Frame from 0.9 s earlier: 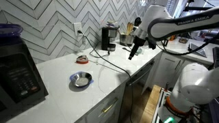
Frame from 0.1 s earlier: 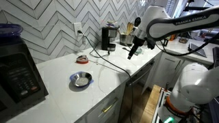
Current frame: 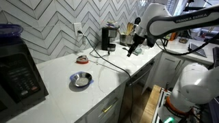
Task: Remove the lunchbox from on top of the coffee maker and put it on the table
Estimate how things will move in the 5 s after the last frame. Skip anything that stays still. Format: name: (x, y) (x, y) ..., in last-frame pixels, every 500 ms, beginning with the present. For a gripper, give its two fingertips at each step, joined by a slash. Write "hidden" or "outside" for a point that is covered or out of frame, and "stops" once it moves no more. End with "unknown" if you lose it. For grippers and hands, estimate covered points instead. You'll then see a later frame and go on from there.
gripper: (132, 52)/(128, 57) (136, 34)/(129, 35) (130, 24)/(122, 21) (128, 19)/(120, 15) (131, 20)/(123, 16) (133, 24)/(125, 20) (132, 23)/(124, 20) (127, 24)/(119, 20) (123, 25)/(117, 21) (122, 26)/(116, 23) (119, 26)/(117, 25)

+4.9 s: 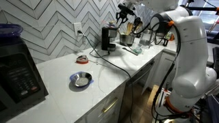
clear plastic lunchbox: (111, 24) (111, 24) (112, 24) (114, 19) (117, 19) (120, 20) (122, 32) (122, 47) (123, 55) (124, 51) (124, 51)
gripper: (120, 26)/(117, 24) (118, 27)/(118, 26) (121, 26)/(120, 26) (124, 21)/(123, 21) (126, 19)/(125, 18) (129, 23)/(128, 22) (132, 35)/(132, 34) (132, 50)/(131, 50) (131, 60)/(131, 60) (132, 56)/(132, 56) (134, 56)/(133, 56)

